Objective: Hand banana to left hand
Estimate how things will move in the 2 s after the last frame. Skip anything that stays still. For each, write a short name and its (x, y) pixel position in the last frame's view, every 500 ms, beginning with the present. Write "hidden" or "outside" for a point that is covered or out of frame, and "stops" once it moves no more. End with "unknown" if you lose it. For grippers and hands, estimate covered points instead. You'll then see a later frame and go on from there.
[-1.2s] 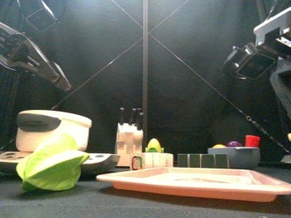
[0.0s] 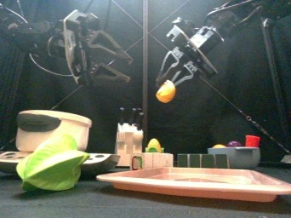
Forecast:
yellow toy banana: (166, 91) (162, 90) (159, 88) (157, 88) (156, 86)
robot's left gripper: (122, 65) (142, 78) (149, 83) (143, 83) (150, 82)
robot's right gripper: (169, 76) (160, 71) (157, 73) (157, 72) (155, 70)

